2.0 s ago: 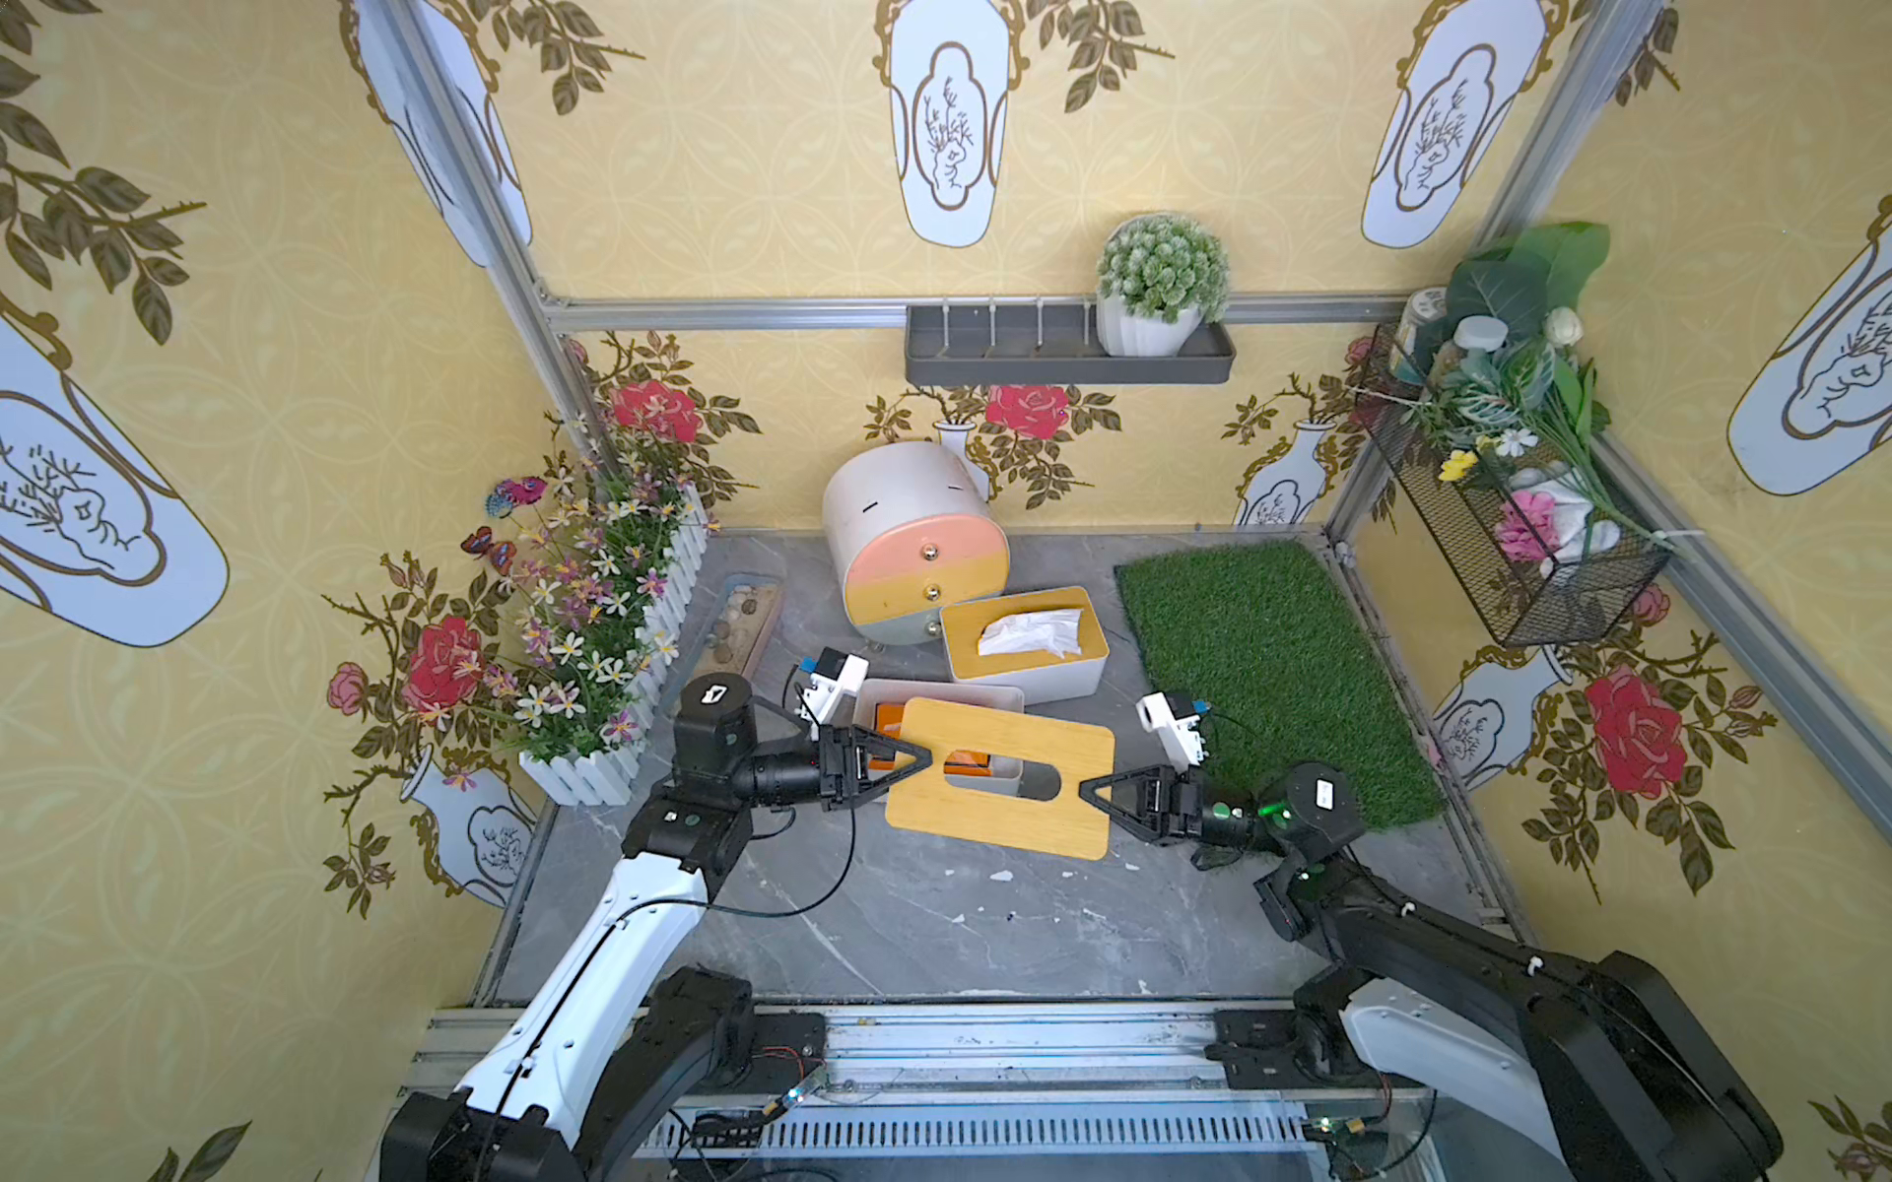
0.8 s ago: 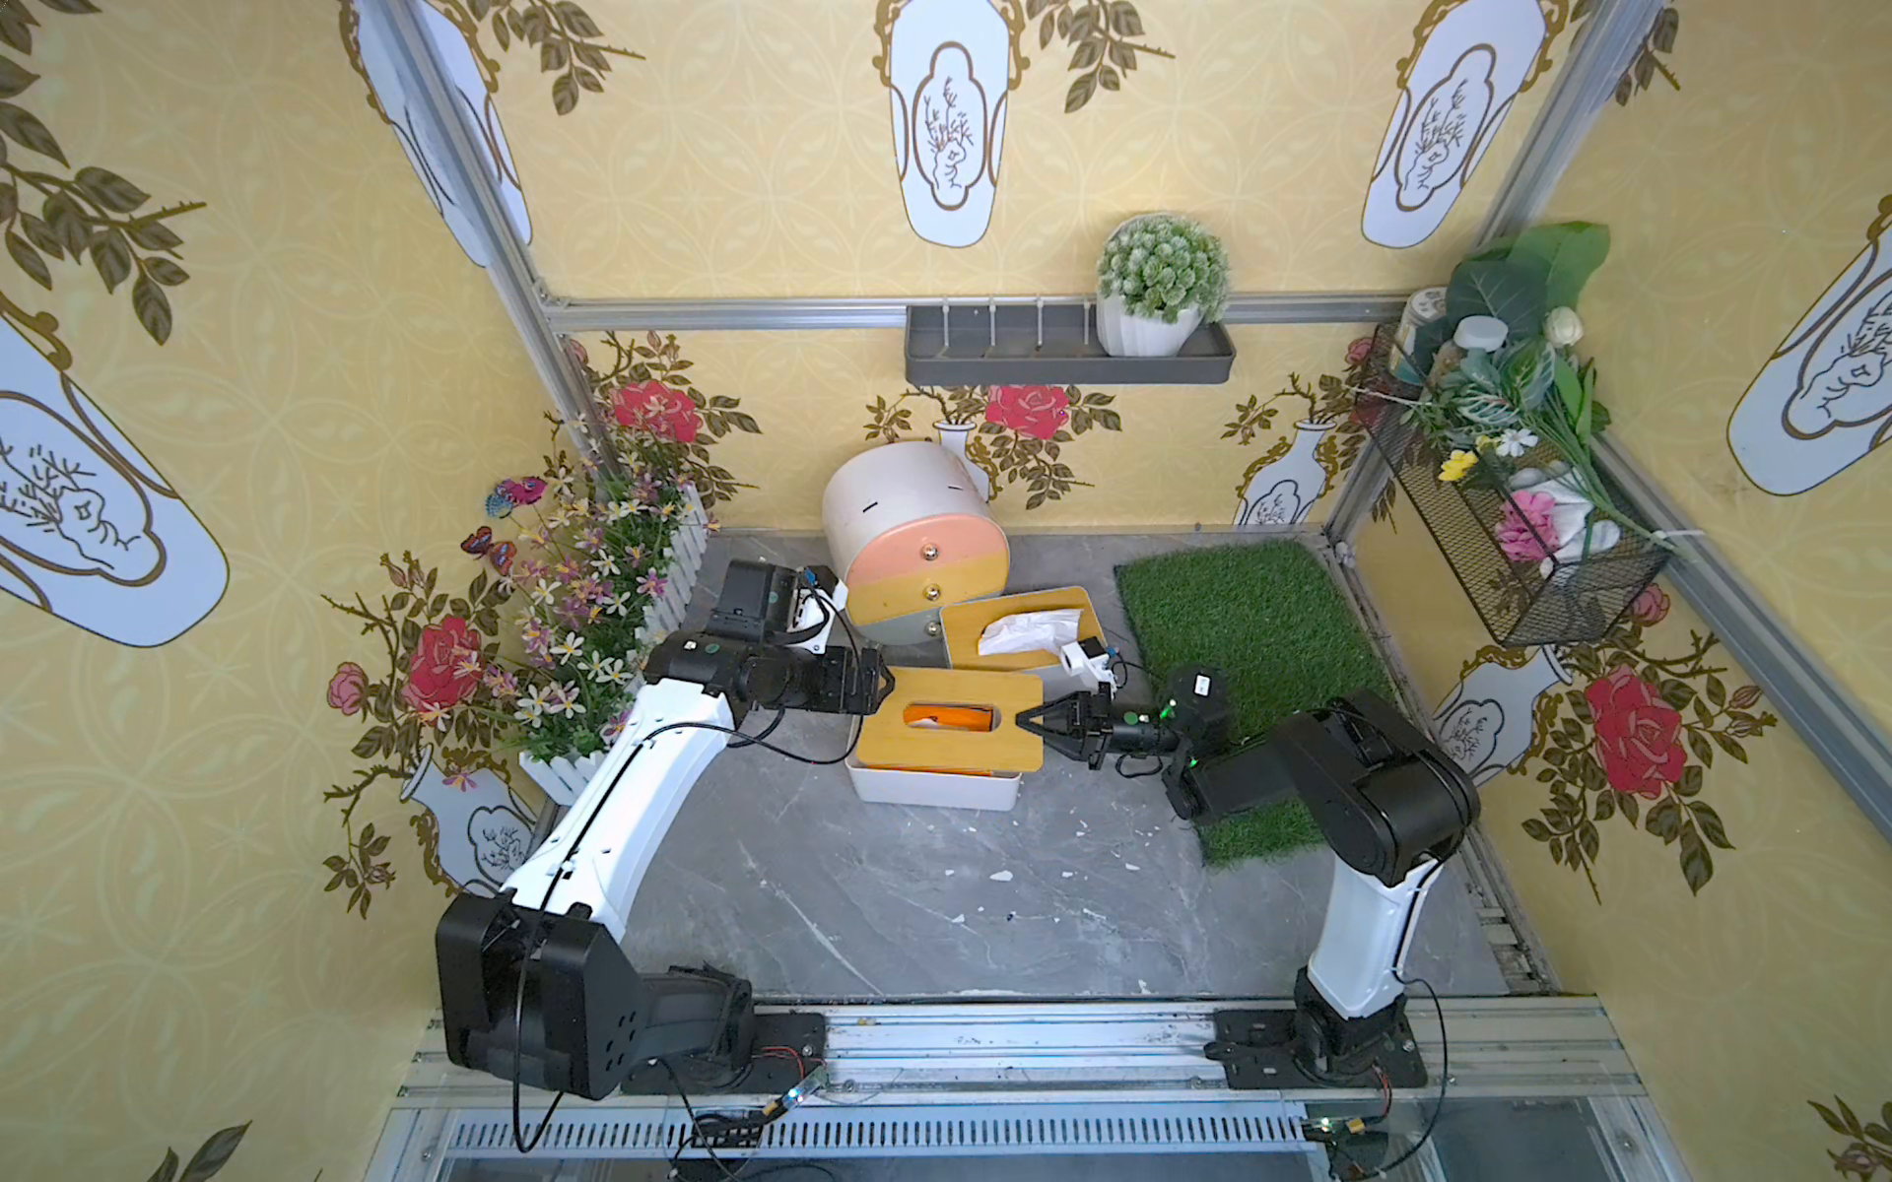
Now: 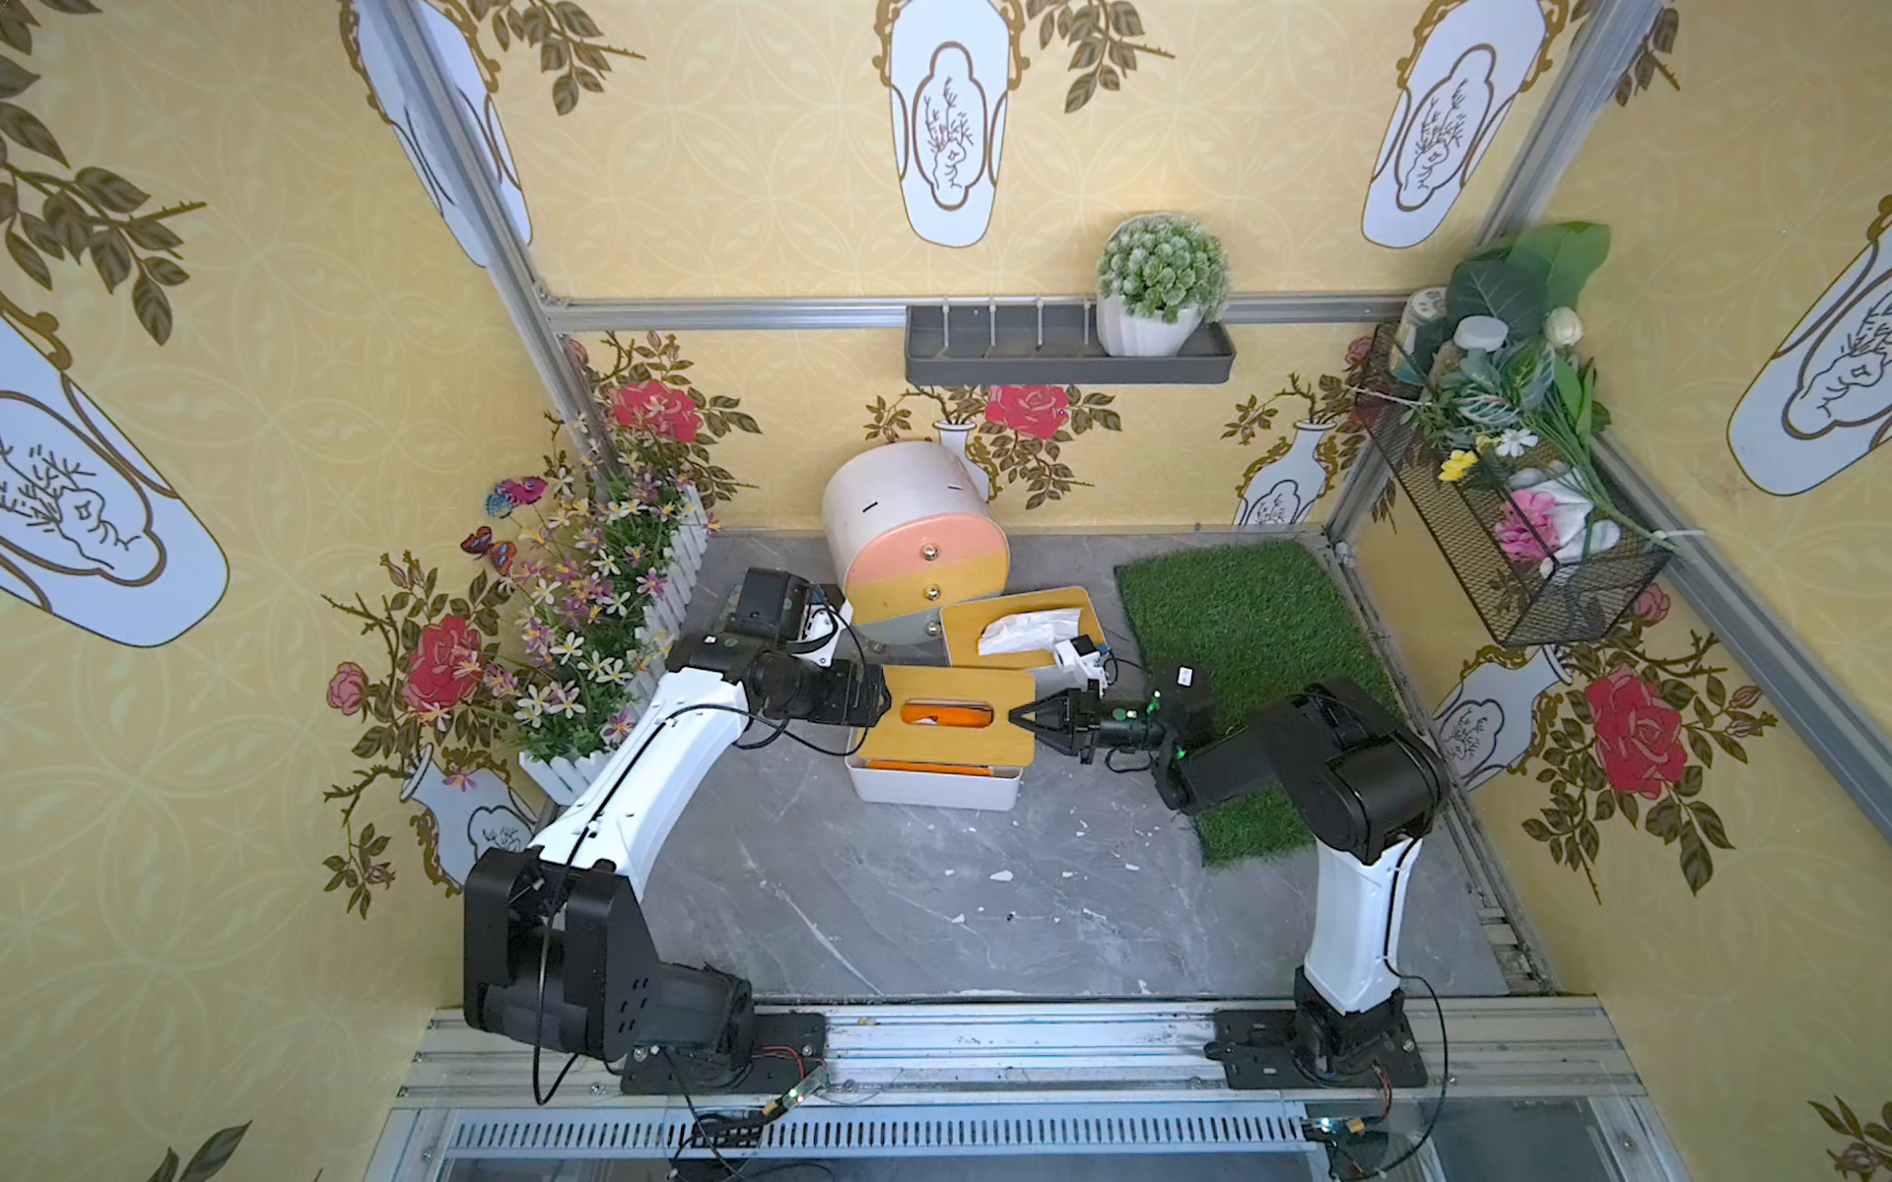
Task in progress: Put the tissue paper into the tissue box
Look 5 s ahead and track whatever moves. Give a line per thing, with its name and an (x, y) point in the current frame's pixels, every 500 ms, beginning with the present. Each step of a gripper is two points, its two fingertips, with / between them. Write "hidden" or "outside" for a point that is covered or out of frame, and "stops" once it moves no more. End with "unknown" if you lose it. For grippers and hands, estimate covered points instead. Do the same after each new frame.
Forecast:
robot's left gripper: (820, 697)/(888, 702) (824, 708)/(885, 712) (837, 717)/(889, 719) (844, 721)/(892, 722) stops

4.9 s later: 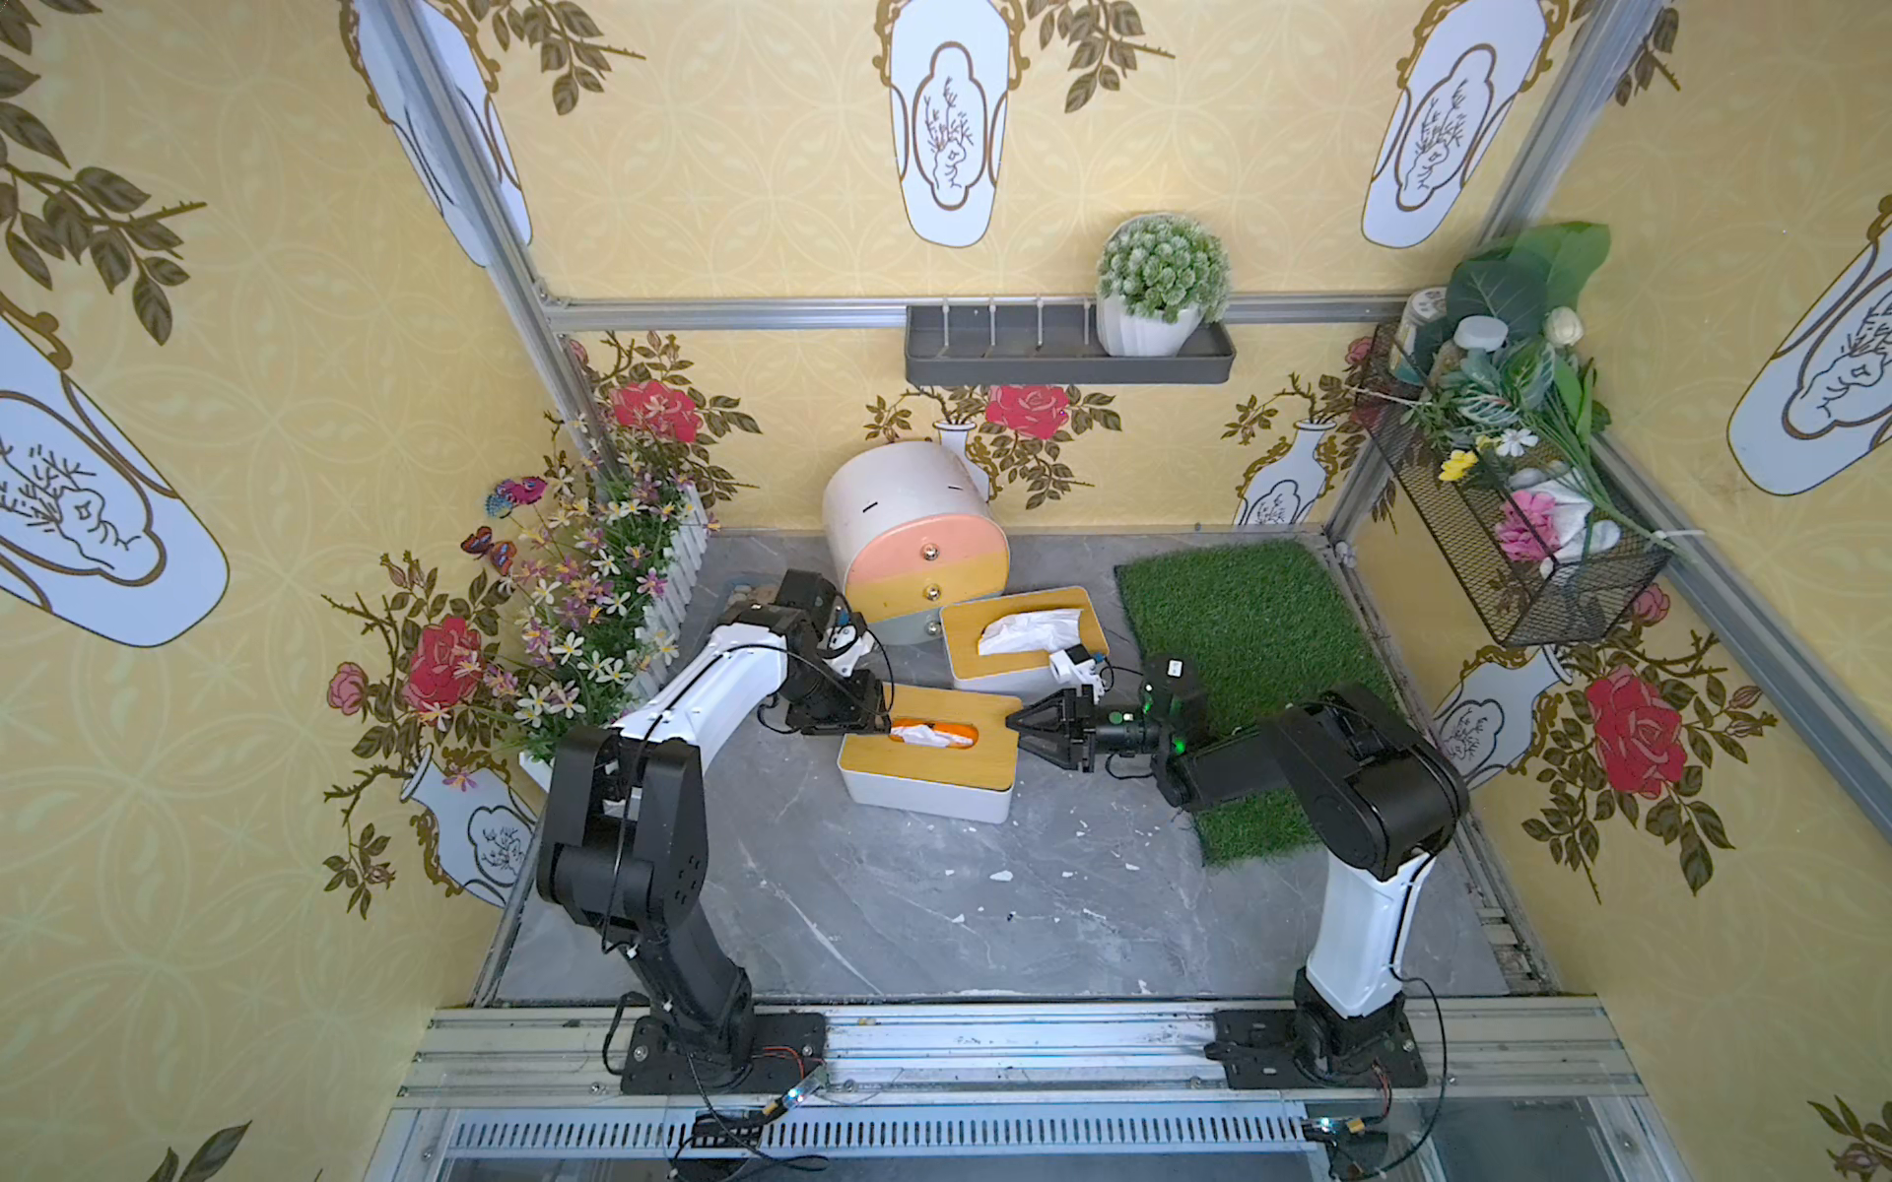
robot's left gripper: (854, 732)/(889, 731) (855, 732)/(889, 731) (855, 731)/(889, 731) (855, 731)/(889, 731) (854, 731)/(888, 731) (842, 709)/(893, 712) (900, 693)/(933, 712) (930, 717)/(948, 736) (934, 738)/(946, 752) stops
robot's right gripper: (1008, 719)/(1010, 734) (1025, 723)/(1026, 739) (1012, 713)/(1018, 727) (957, 725)/(979, 727) (964, 748)/(990, 748) (1000, 746)/(1026, 735) (1062, 825)/(1087, 794) (1064, 854)/(1086, 827) stops

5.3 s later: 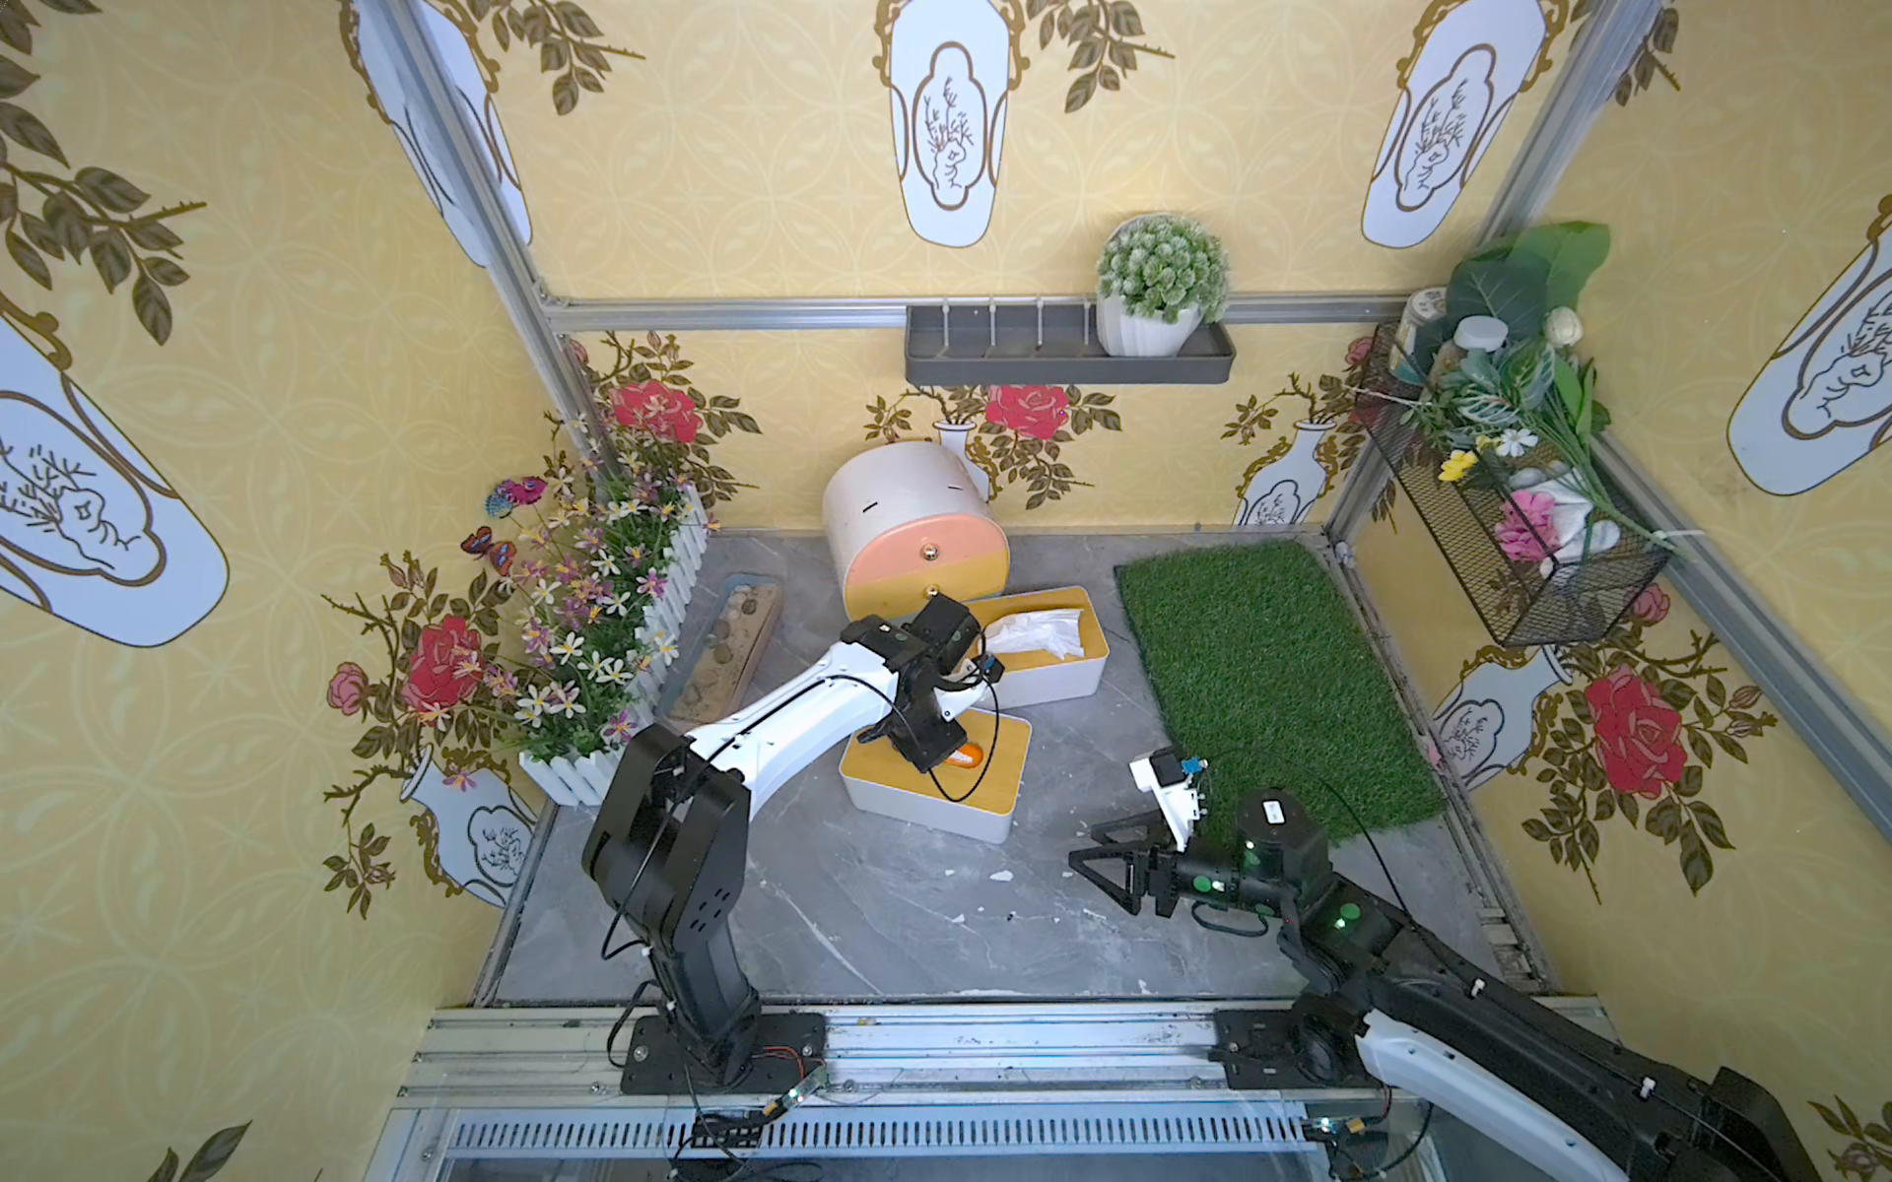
wooden slotted lid: (937, 751) (937, 751) (937, 751) (937, 751) (937, 751) (940, 751) (950, 753) (969, 746) (1008, 715) (1036, 716) (1045, 719)
white tissue box base: (937, 765) (937, 765) (937, 765) (937, 765) (937, 765) (940, 765) (950, 768) (969, 761) (1008, 730) (1036, 734) (1045, 736)
orange pack of white tissues: (937, 756) (937, 756) (937, 756) (937, 756) (937, 756) (940, 756) (950, 759) (970, 752) (1011, 725) (1038, 728) (1045, 730)
robot's left gripper: (928, 748)/(930, 750) (927, 726)/(928, 728) (919, 711)/(920, 712) (897, 686)/(926, 711) (809, 639)/(886, 671) (817, 721)/(880, 699) (861, 737)/(906, 704) (890, 741)/(933, 710) (943, 754)/(993, 724) (959, 755)/(1009, 726) (964, 727)/(1012, 701)
robot's right gripper: (1070, 859)/(1091, 834) (1067, 862)/(1087, 837) (1017, 841)/(1043, 807) (969, 789)/(998, 759) (981, 828)/(1014, 794) (1027, 829)/(1062, 811) (1016, 818)/(1042, 817) (1025, 769)/(1047, 785) (1068, 682)/(1091, 697) (1087, 696)/(1113, 716) (1096, 688)/(1126, 706)

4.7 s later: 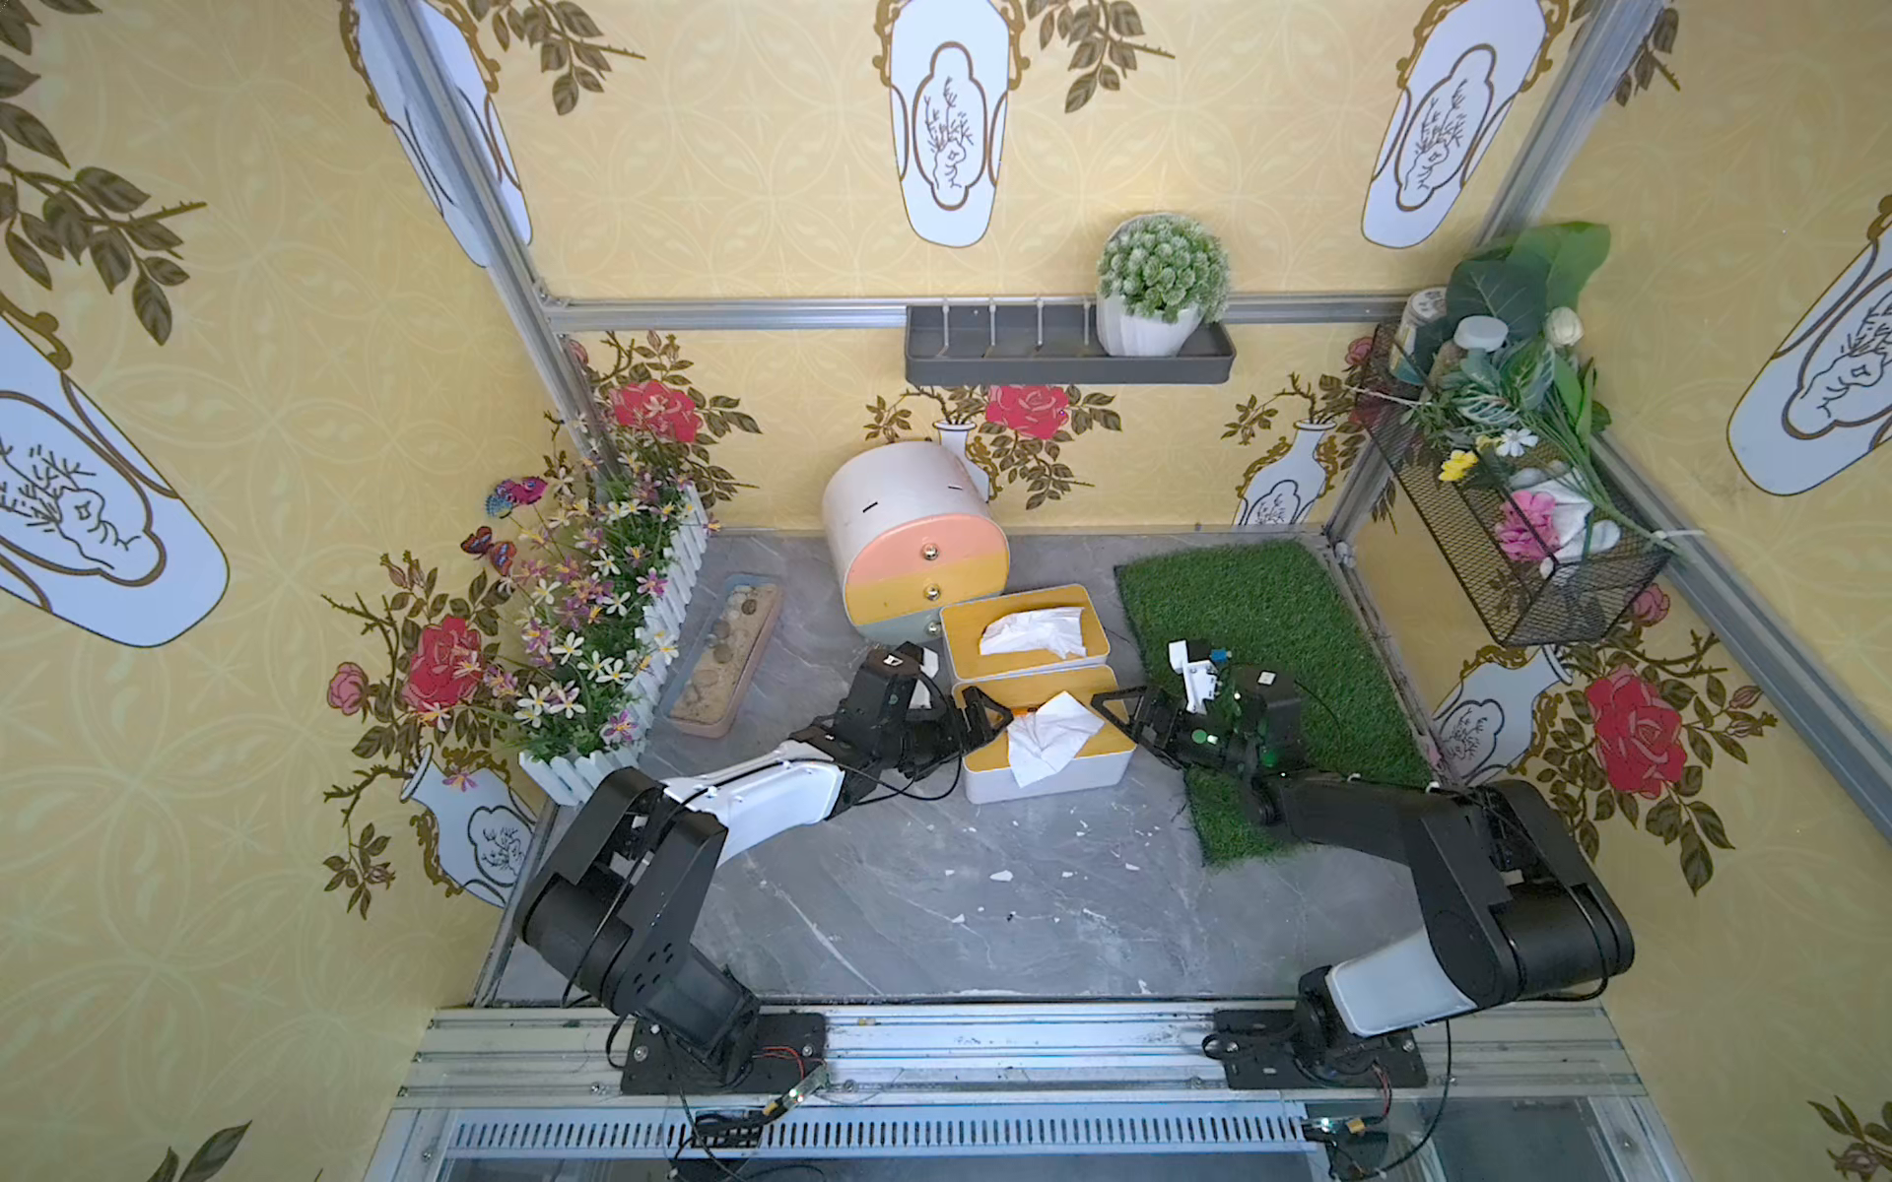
wooden slotted lid: (1044, 718) (1045, 720) (1046, 721) (1046, 721) (1044, 723) (1038, 728) (1032, 733) (1026, 733) (1026, 733) (1015, 735) (1005, 734)
white tissue box base: (1044, 736) (1045, 736) (1046, 736) (1046, 736) (1044, 738) (1038, 743) (1032, 748) (1026, 751) (1026, 751) (1015, 751) (1005, 751)
orange pack of white tissues: (1044, 730) (1045, 730) (1046, 730) (1046, 730) (1044, 732) (1038, 739) (1032, 745) (1026, 745) (1026, 745) (1015, 745) (1007, 745)
robot's left gripper: (964, 744)/(1013, 716) (963, 716)/(1011, 693) (936, 711)/(987, 693) (926, 718)/(977, 701) (917, 718)/(969, 704) (913, 721)/(966, 707) (907, 722)/(961, 709) (897, 730)/(952, 717) (899, 737)/(953, 723) (912, 744)/(964, 727) (913, 744)/(964, 726)
robot's right gripper: (1092, 699)/(1118, 721) (1092, 671)/(1123, 684) (1085, 668)/(1113, 675) (1106, 647)/(1129, 661) (1107, 644)/(1113, 671) (1099, 627)/(1104, 651) (1081, 647)/(1089, 672) (1111, 657)/(1117, 685) (1118, 720)/(1123, 745) (1095, 729)/(1104, 753) (1079, 733)/(1088, 766)

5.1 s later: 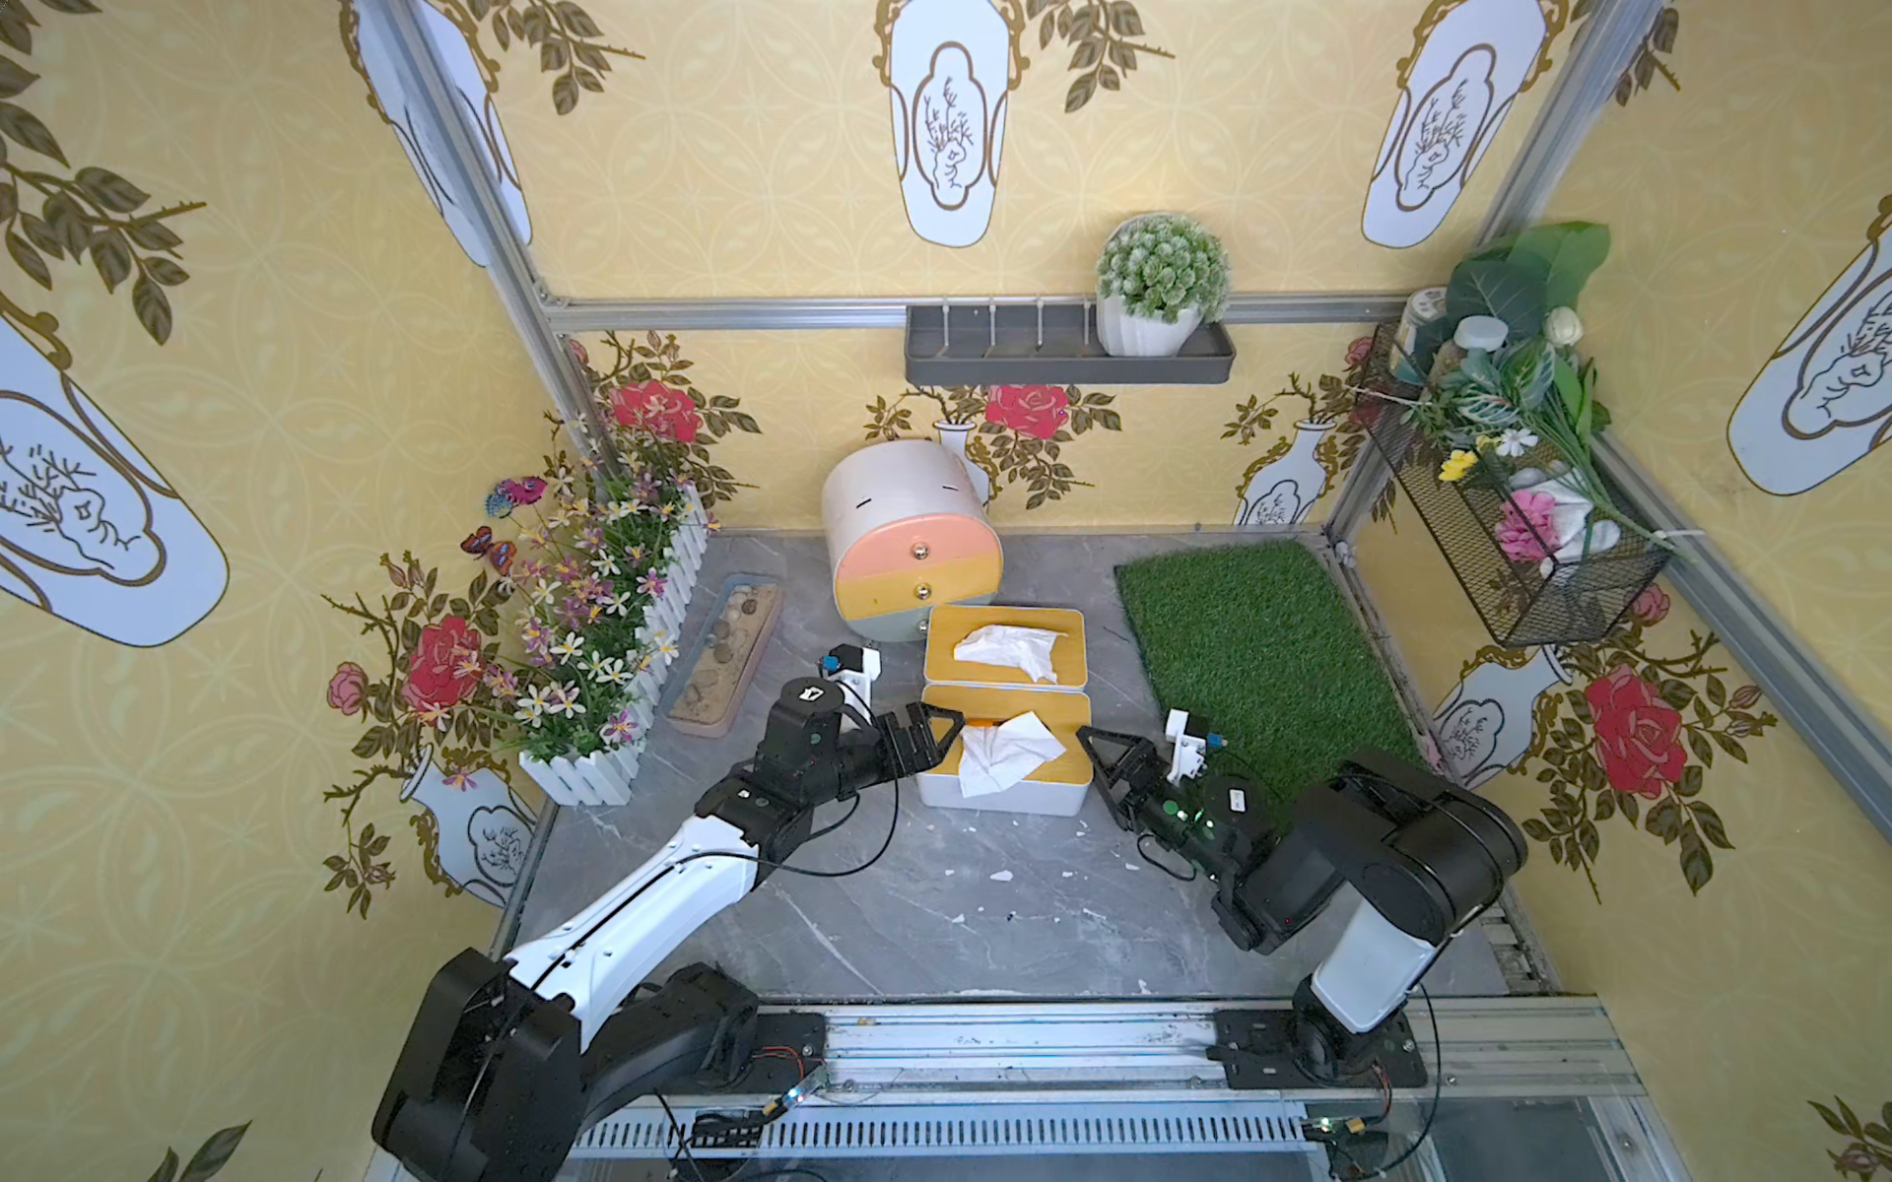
robot's left gripper: (909, 735)/(961, 718) (788, 695)/(869, 695) (731, 720)/(811, 721) (713, 708)/(797, 704) (713, 736)/(795, 733) (730, 733)/(807, 737) (712, 715)/(790, 710) stops
robot's right gripper: (1082, 732)/(1090, 764) (1142, 688)/(1165, 692) (1237, 704)/(1299, 711) (1240, 700)/(1303, 705) (1243, 720)/(1314, 727) (1195, 731)/(1267, 720) stops

